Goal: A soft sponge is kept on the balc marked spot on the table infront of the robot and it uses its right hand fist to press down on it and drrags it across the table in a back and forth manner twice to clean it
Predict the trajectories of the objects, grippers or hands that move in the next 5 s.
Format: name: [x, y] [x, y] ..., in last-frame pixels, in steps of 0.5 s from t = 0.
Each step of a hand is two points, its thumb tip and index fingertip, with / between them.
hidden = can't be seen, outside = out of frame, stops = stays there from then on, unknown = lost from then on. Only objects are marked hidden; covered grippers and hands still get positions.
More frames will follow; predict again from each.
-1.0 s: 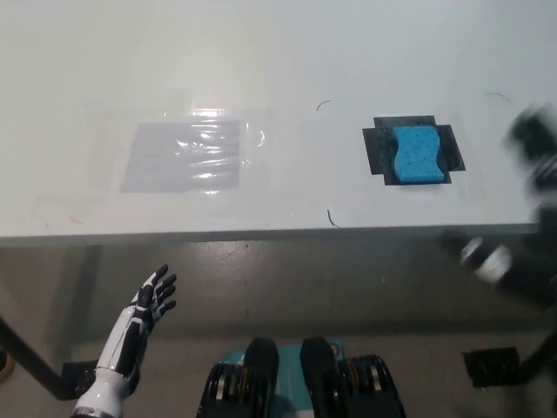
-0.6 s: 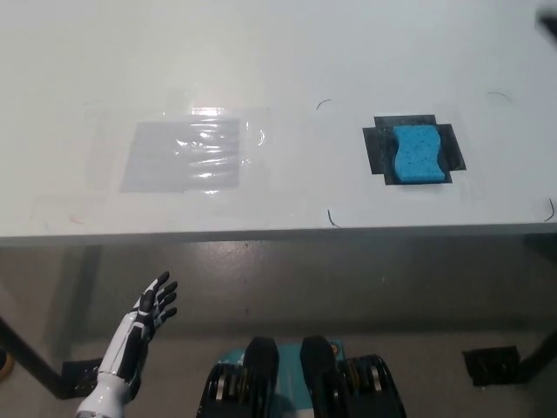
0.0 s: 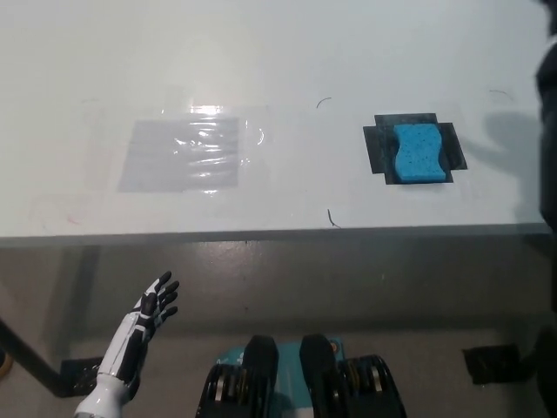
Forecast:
blue sponge: [419, 153] [419, 153] [419, 153] [419, 153] [390, 160] [316, 176] [256, 199] [343, 174] [480, 167] [538, 170] [518, 167]
left robot hand: [151, 293]/[170, 273] [154, 300]/[171, 278] [156, 301]/[171, 280] [156, 303]/[173, 281] [154, 304]/[171, 282] [152, 307]/[169, 285] [151, 307]/[168, 284] stops
right robot hand: outside outside [363, 58]/[413, 50] [351, 125]/[400, 120] [323, 133]/[370, 128] [248, 148]/[293, 143] [178, 176]/[225, 163] [275, 148]/[318, 140] [418, 133]/[464, 131] [481, 132]/[529, 134] [463, 129]/[511, 133]

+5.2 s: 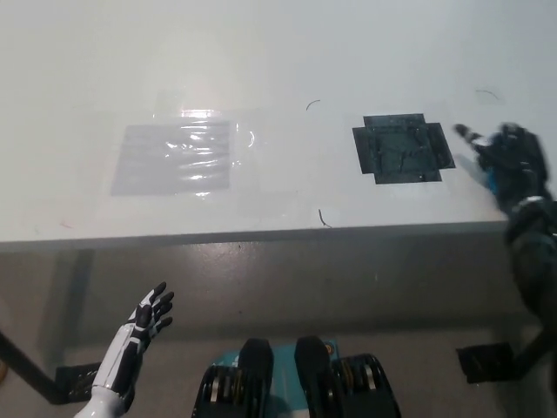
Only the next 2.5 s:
blue sponge: [510, 166] [429, 163] stops
right robot hand: [456, 127]/[503, 132] [383, 137]/[414, 128] [381, 136]/[411, 121] [399, 81]/[426, 62] [442, 84]/[474, 44] [435, 275]/[474, 203]

